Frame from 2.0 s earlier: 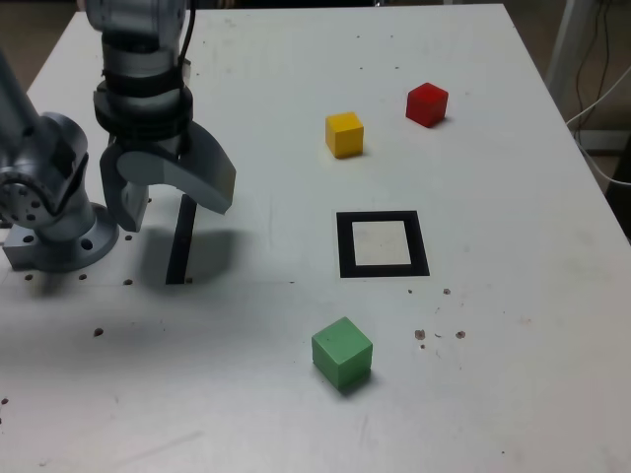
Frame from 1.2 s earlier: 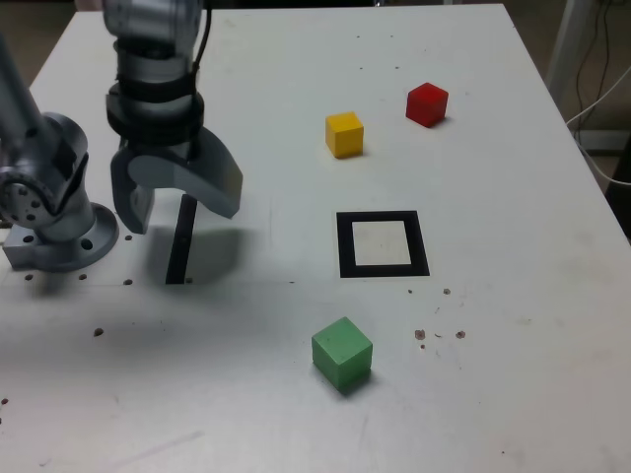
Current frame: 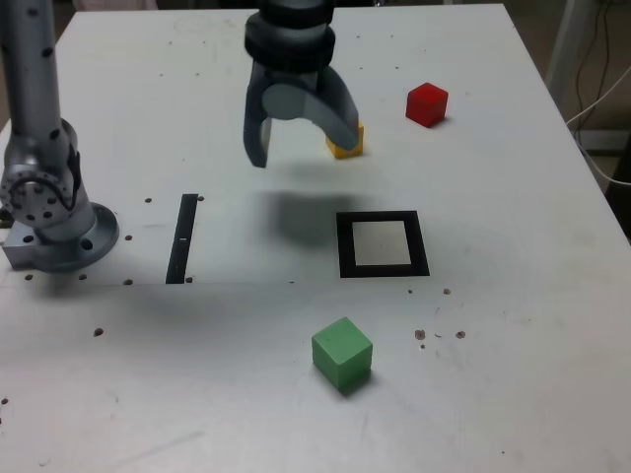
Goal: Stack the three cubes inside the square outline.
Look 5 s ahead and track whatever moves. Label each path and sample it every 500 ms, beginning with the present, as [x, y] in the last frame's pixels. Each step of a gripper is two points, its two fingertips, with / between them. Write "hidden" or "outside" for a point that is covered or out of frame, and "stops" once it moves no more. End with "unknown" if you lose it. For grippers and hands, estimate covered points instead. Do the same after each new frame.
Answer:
gripper: [349, 168]/[267, 153] [389, 136]/[310, 123] [409, 115]/[334, 101] [418, 102]/[347, 86] [442, 90]/[374, 70] [446, 99]/[385, 69] [457, 106]/[402, 71] [459, 127]/[411, 94] [433, 115]/[414, 101] [436, 115]/[418, 103] [437, 107]/[418, 96]

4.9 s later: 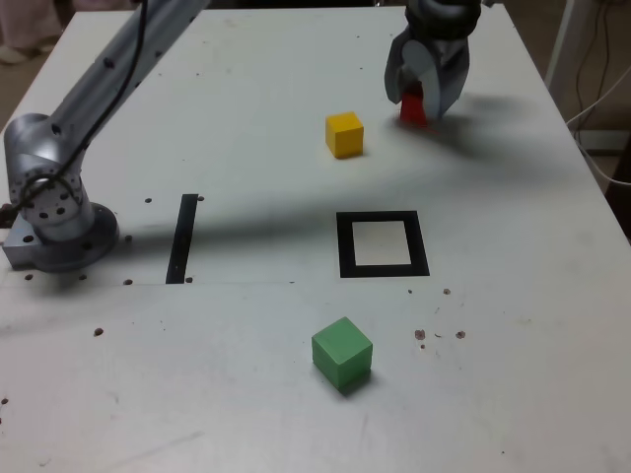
red cube: [418, 104] [414, 96] [374, 130] [367, 179] [370, 214] [379, 227] [383, 230] stops
gripper: [436, 113]/[417, 101] [432, 105]/[409, 95] [391, 139]/[364, 130] [381, 189]/[352, 184] [382, 228]/[353, 223] [393, 238]/[365, 233] [408, 240]/[367, 232] [439, 242]/[357, 227] [416, 202]/[332, 190] [381, 144]/[303, 136] [370, 123]/[297, 117]

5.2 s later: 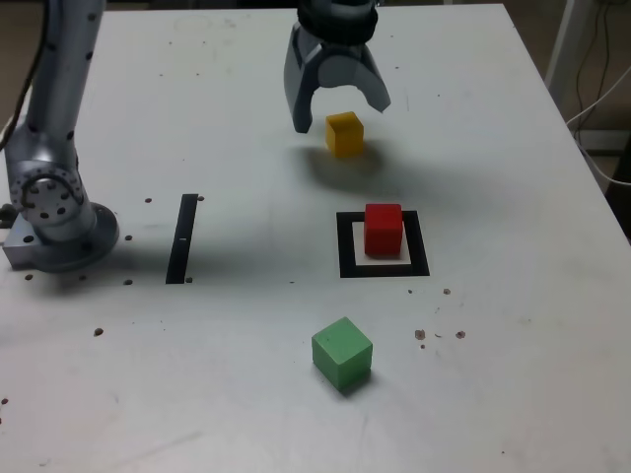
yellow cube: [344, 135] [344, 135] [344, 135] [343, 135] [342, 135] [342, 129] [347, 133] [357, 155] [369, 173] [381, 192] [385, 200]
gripper: [374, 126]/[304, 120] [380, 132]/[312, 126] [375, 145]/[315, 137] [345, 148]/[323, 145] [341, 146]/[325, 144] [345, 136]/[328, 134] [351, 143]/[331, 140] [373, 183]/[352, 179] [383, 204]/[362, 199] [393, 214]/[368, 207] [444, 227]/[359, 204]

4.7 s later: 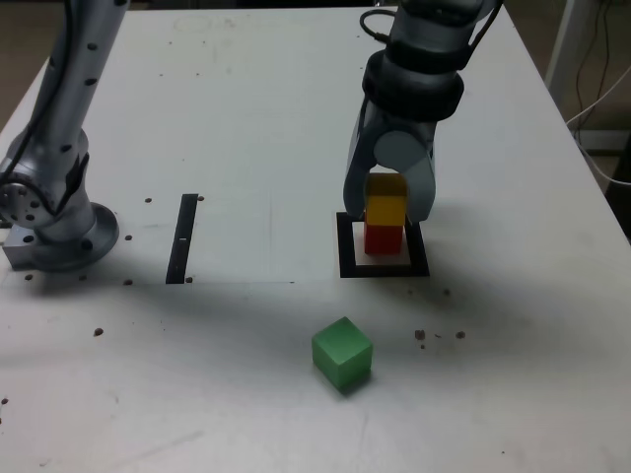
green cube: [342, 353] [342, 353] [342, 353] [342, 353] [342, 353] [342, 353] [342, 353] [342, 353] [342, 354] [339, 353] [328, 330]
gripper: [444, 225]/[365, 204] [445, 227]/[359, 204] [435, 196]/[344, 177] [409, 243]/[311, 214] [401, 315]/[301, 275] [388, 348]/[306, 284] [378, 366]/[304, 296] [381, 398]/[317, 332] [349, 365]/[331, 348] [350, 366]/[332, 349] [333, 348]/[315, 331]

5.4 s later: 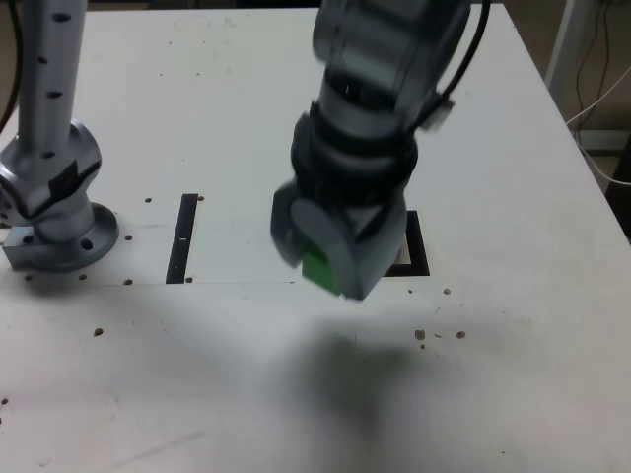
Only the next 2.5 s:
green cube: [328, 262] [373, 169] [382, 142] [381, 161] [384, 169] [386, 172]
gripper: [340, 275]/[319, 259] [385, 184]/[361, 177] [392, 156]/[368, 151] [389, 173]/[366, 168] [454, 193]/[364, 169] [448, 189]/[358, 164]

